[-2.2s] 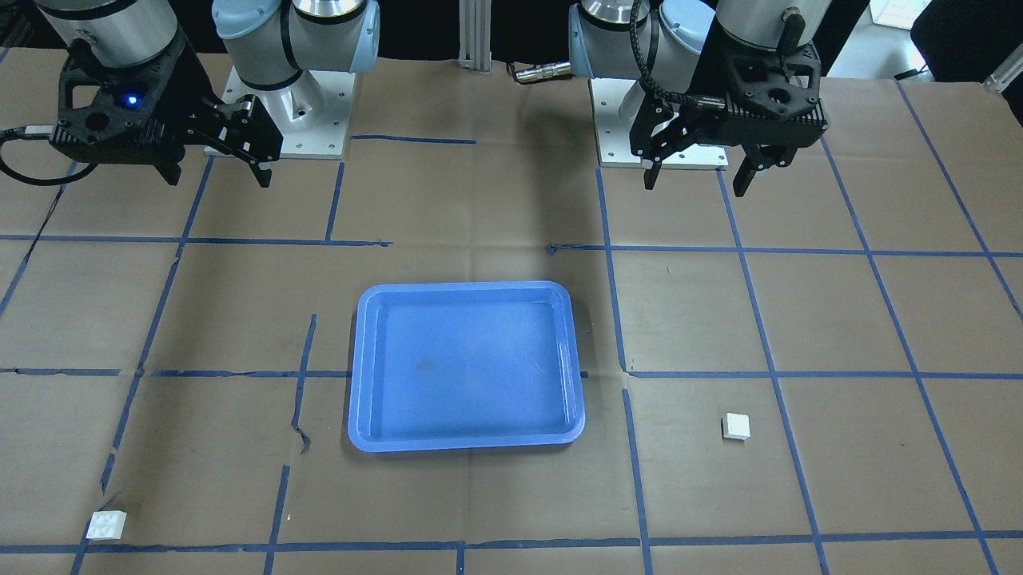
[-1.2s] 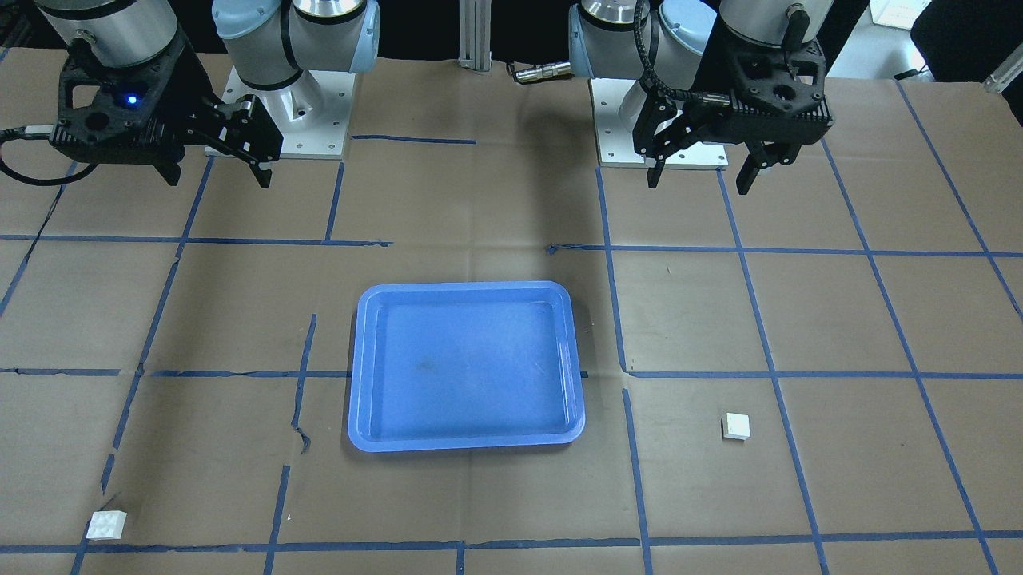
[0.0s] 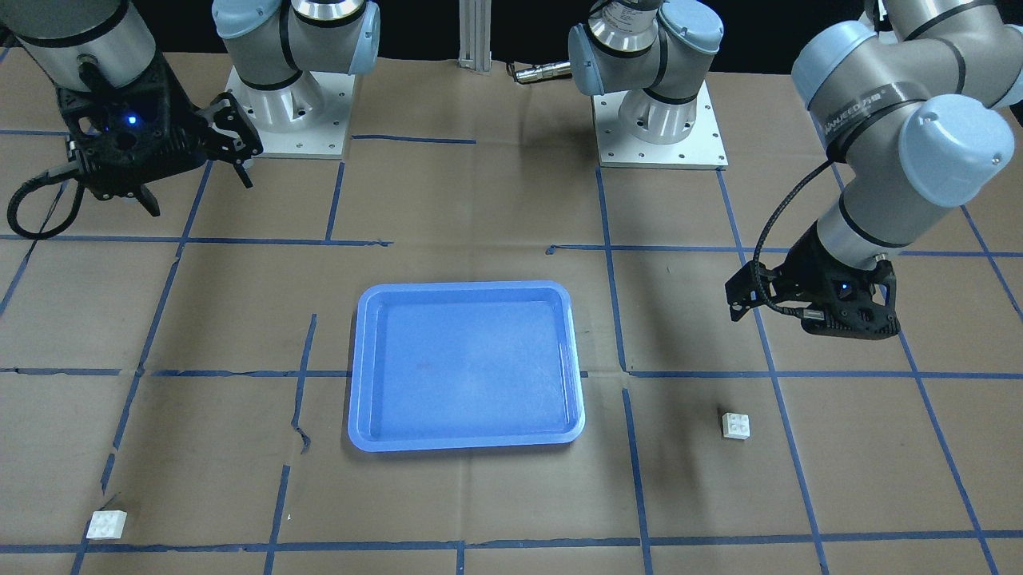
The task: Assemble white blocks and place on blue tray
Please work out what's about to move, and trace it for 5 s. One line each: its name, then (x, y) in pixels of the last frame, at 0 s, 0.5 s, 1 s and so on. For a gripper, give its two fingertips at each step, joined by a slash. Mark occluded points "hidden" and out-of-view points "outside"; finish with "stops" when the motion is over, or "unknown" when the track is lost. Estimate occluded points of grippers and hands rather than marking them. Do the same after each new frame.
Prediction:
white block: (735, 426) (735, 426) (735, 426) (735, 426) (735, 426) (737, 429) (634, 406) (553, 372) (515, 360) (484, 351) (476, 348)
robot's left gripper: (798, 321)/(732, 315) (777, 384)/(720, 380) (773, 419)/(717, 413) (760, 425)/(710, 419) (743, 432)/(720, 429) (731, 434)/(710, 427) (640, 415)/(622, 398) (561, 387)/(550, 366) (496, 362)/(491, 342) (479, 361)/(476, 341) (473, 360)/(470, 339)
robot's right gripper: (246, 183)/(161, 207) (156, 208)/(83, 260) (37, 277)/outside outside (31, 451)/(2, 534) (82, 471)/(59, 545) (102, 479)/(77, 550) (111, 481)/(87, 550) (112, 490)/(93, 544) (106, 506)/(94, 540) (92, 513)/(80, 541)

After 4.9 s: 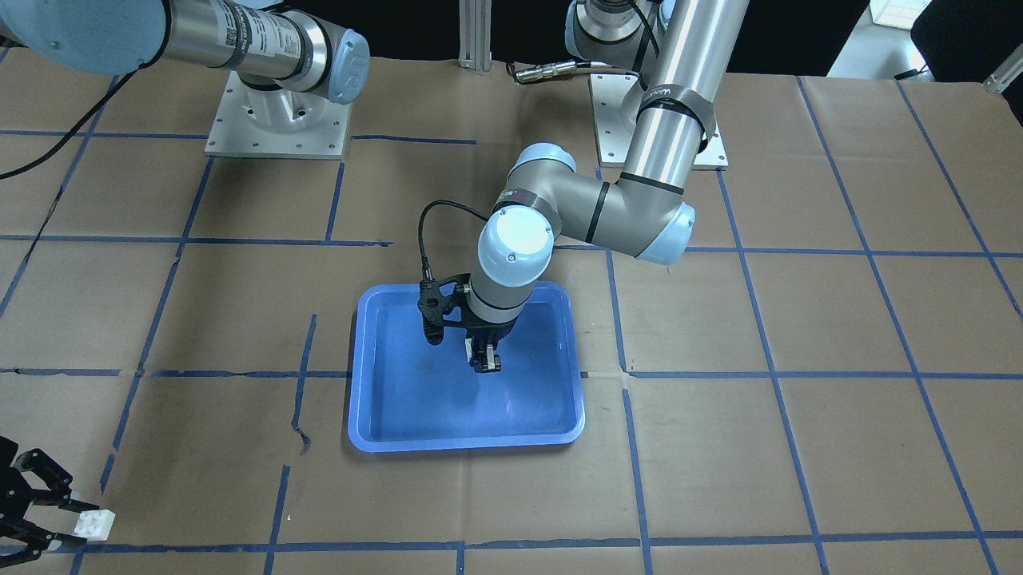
white block: (94, 524) (124, 478) (154, 431) (244, 391) (336, 375) (429, 359) (443, 356) (448, 355) (453, 353) stops
robot's left gripper: (473, 360)/(470, 340) (478, 360)/(471, 308) (518, 284)/(504, 225) (588, 221)/(559, 162) (673, 193)/(618, 145) (735, 175)/(660, 145) (762, 167)/(680, 156) (753, 152)/(676, 153) (746, 157)/(670, 157) stops
robot's right gripper: (94, 513)/(84, 541) (92, 494)/(81, 523) (151, 422)/(145, 450) (243, 352)/(242, 376) (349, 345)/(349, 368) (429, 350)/(427, 371) (441, 342)/(440, 362) (445, 345)/(444, 364) (448, 345)/(447, 365) stops

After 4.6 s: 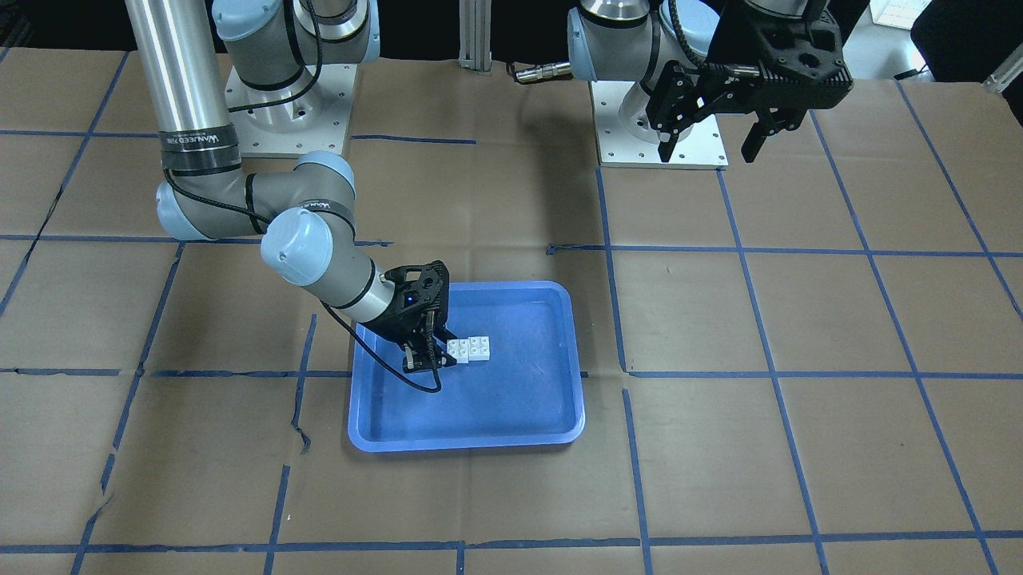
robot's right gripper: (454, 342)/(453, 361) (454, 341)/(453, 360) (456, 338)/(455, 357) (456, 337)/(455, 356) (457, 338)/(456, 357) (457, 338)/(456, 357) (461, 329)/(459, 361) (460, 322)/(458, 367) (446, 320)/(437, 373) (393, 298)/(359, 351) (328, 287)/(264, 319)

